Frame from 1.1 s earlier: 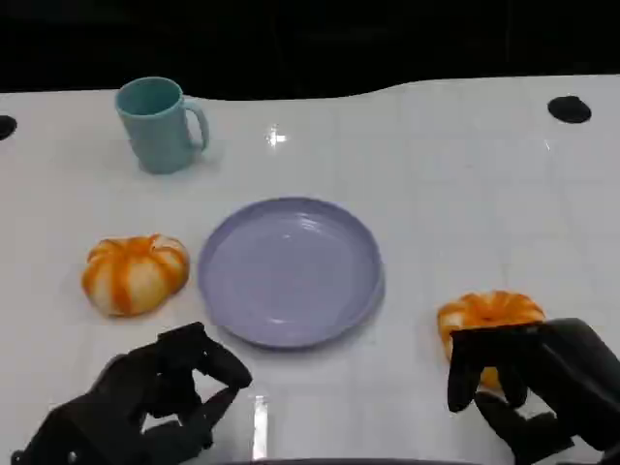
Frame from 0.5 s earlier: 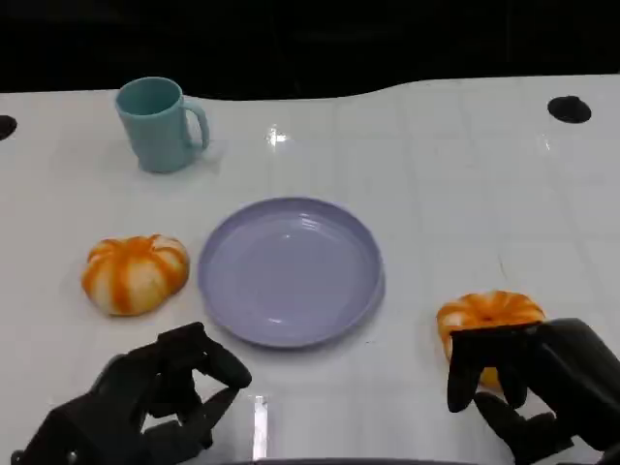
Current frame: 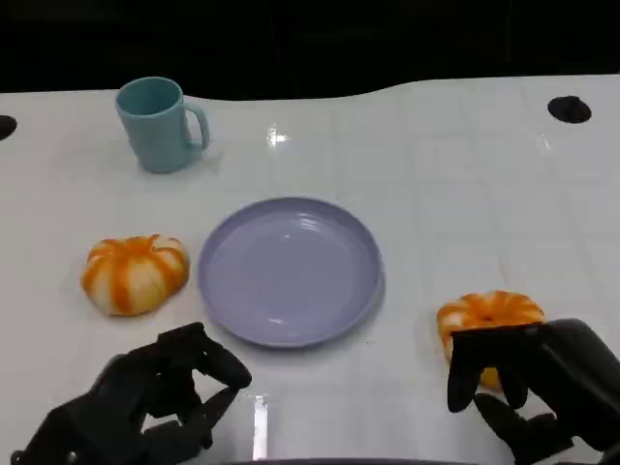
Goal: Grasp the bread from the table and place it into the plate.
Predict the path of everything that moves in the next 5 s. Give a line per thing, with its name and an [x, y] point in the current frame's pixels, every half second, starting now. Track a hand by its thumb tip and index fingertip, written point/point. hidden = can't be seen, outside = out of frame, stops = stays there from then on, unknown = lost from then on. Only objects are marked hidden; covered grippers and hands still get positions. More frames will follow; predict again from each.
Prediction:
orange-striped bread bun: [491, 340] [491, 340] [491, 340] [491, 340] [485, 333] [473, 303] [456, 272] [427, 245] [354, 235] [310, 256] [293, 297]
hand on the left: [234, 389]/[246, 382] [234, 389]/[246, 382] [235, 389]/[247, 382] [241, 389]/[252, 382] [243, 388]/[255, 381] [244, 387]/[256, 379] [245, 387]/[256, 379] [246, 387]/[257, 379] [249, 390]/[261, 382] [253, 395]/[266, 389] [256, 396]/[268, 389]
hand on the right: [478, 397]/[455, 408] [474, 388]/[435, 342] [494, 397]/[444, 295] [498, 400]/[454, 299] [485, 381]/[452, 300] [462, 337]/[441, 276] [441, 305]/[427, 254] [410, 280]/[400, 235] [345, 275]/[330, 230] [304, 288]/[284, 240] [297, 305]/[265, 233]

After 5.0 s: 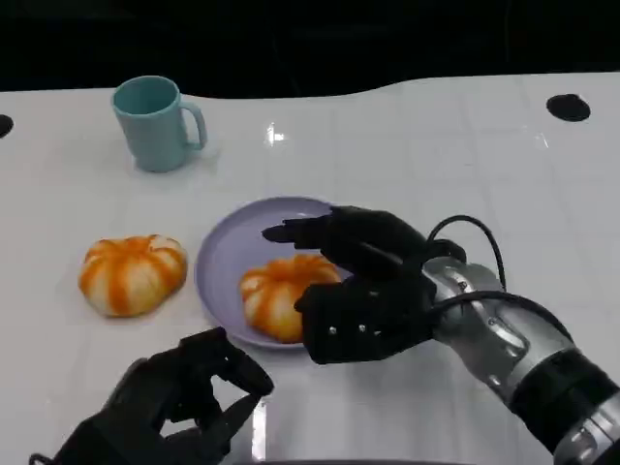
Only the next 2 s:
hand on the left: [256, 396]/[268, 389] [256, 395]/[268, 387] [254, 393]/[266, 385] [247, 390]/[259, 383] [245, 387]/[257, 381]
hand on the right: [297, 305]/[265, 233] [330, 323]/[294, 249] [373, 338]/[336, 278] [449, 346]/[420, 356] [482, 381]/[456, 397]

